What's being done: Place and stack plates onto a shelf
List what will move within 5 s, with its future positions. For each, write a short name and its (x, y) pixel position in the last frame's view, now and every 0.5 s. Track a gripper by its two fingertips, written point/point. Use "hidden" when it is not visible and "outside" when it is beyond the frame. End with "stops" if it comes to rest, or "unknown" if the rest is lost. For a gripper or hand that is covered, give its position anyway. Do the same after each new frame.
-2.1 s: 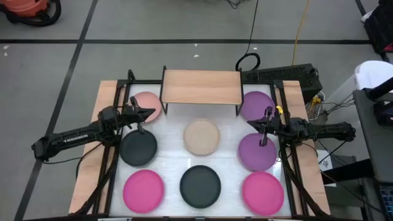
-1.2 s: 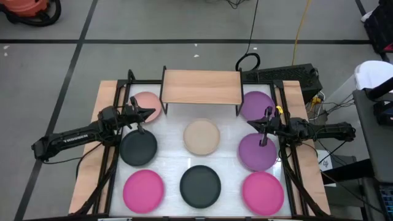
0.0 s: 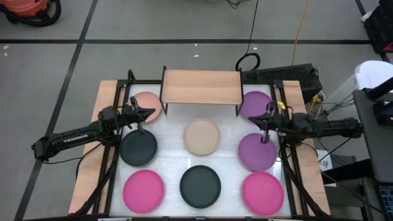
purple plate: (257, 107) (257, 107) (257, 107) (257, 107) (257, 107) (257, 106) (258, 101) (258, 86) (250, 83) (239, 84) (229, 86)
robot's right gripper: (248, 118)/(248, 118) (245, 115)/(245, 115) (248, 118)/(251, 114) (249, 117)/(254, 112) (248, 118)/(252, 114) (246, 120)/(250, 116) (247, 116)/(247, 116) (248, 97)/(248, 97) (237, 89)/(237, 89) (218, 96)/(218, 96) (215, 99)/(216, 99)

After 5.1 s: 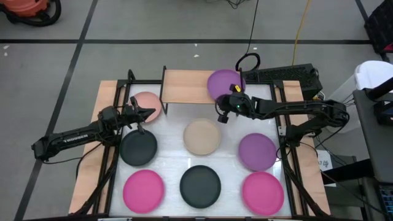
robot's left gripper: (156, 110)/(156, 110) (156, 110)/(156, 110) (156, 110)/(156, 110) (156, 110)/(156, 110) (156, 110)/(156, 110) (153, 105)/(153, 105) (154, 101)/(154, 101) (155, 101)/(155, 101) (152, 106)/(155, 110) (154, 110)/(156, 115) (153, 114)/(156, 118)
robot's right gripper: (215, 100)/(216, 98) (207, 108)/(208, 104) (221, 127)/(221, 123) (236, 128)/(237, 123) stops

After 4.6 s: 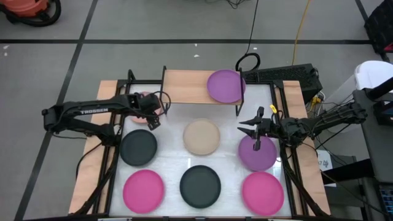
light pink plate: (144, 107) (145, 107) (145, 107) (141, 106) (136, 90) (161, 66) (211, 69) (232, 80) (227, 78) (225, 80) (223, 81)
robot's left gripper: (153, 111)/(156, 116) (153, 114)/(155, 118) (152, 116)/(154, 121) (149, 118)/(149, 119) (140, 105)/(141, 105) (167, 78)/(167, 78) (215, 90)/(215, 90) (223, 98)/(223, 98) (219, 95)/(219, 96) (217, 96)/(216, 97) (215, 93)/(214, 97)
robot's right gripper: (238, 127)/(239, 123) (238, 127)/(239, 123) (238, 127)/(239, 123) (238, 127)/(239, 123) (238, 127)/(239, 123) (239, 125)/(240, 120) (245, 125)/(246, 120) stops

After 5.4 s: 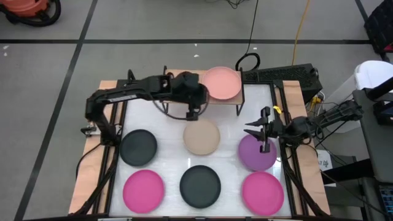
purple plate: (258, 152) (258, 152) (258, 152) (258, 152) (257, 144) (256, 137) (248, 133) (238, 141) (237, 150) stops
robot's left gripper: (205, 98)/(205, 102) (192, 113)/(192, 117) (187, 119)/(188, 122) stops
robot's right gripper: (244, 129)/(244, 125) (241, 135)/(241, 130) (241, 146)/(242, 142) (238, 152)/(239, 149) (238, 152)/(240, 149) (243, 147)/(244, 146) (242, 147)/(242, 147) (240, 150)/(240, 150) (241, 150)/(241, 150) (240, 158)/(240, 158) (234, 177)/(232, 170)

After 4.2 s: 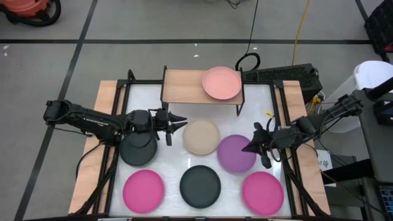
purple plate: (236, 153) (236, 153) (236, 153) (235, 151) (234, 147) (235, 144) (227, 138) (224, 111) (227, 79) (223, 81) (221, 83)
robot's right gripper: (243, 149)/(243, 149) (236, 171)/(235, 169) (233, 177)/(231, 169) (232, 169)/(232, 166) (238, 163)/(238, 163) (239, 157)/(239, 157) (235, 157)/(235, 157) (231, 127)/(231, 127) (226, 99)/(226, 99) (220, 97)/(221, 96) (221, 100)/(222, 94)

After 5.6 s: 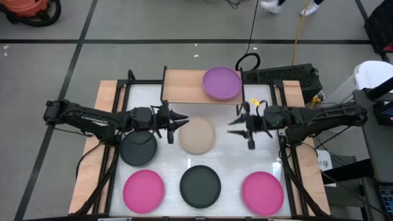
black plate: (138, 147) (138, 147) (138, 147) (138, 147) (140, 143) (143, 138) (150, 132) (172, 119) (193, 106) (211, 92) (221, 77)
robot's left gripper: (188, 117)/(189, 121) (179, 125)/(180, 129) (160, 138)/(161, 141) (157, 143)/(159, 145) (156, 145)/(158, 147) (156, 146)/(158, 148) (160, 147)/(160, 147) (176, 149)/(176, 149) (189, 136)/(189, 137) (204, 103)/(204, 103) (212, 95)/(212, 95)
robot's right gripper: (228, 130)/(227, 125) (230, 144)/(229, 139) (230, 142)/(229, 137) (230, 142)/(229, 137) (230, 142)/(229, 137) (230, 142)/(229, 137) (230, 142)/(229, 137) (230, 143)/(229, 137) (240, 145)/(239, 139) (246, 144)/(244, 138) (246, 144)/(245, 138)

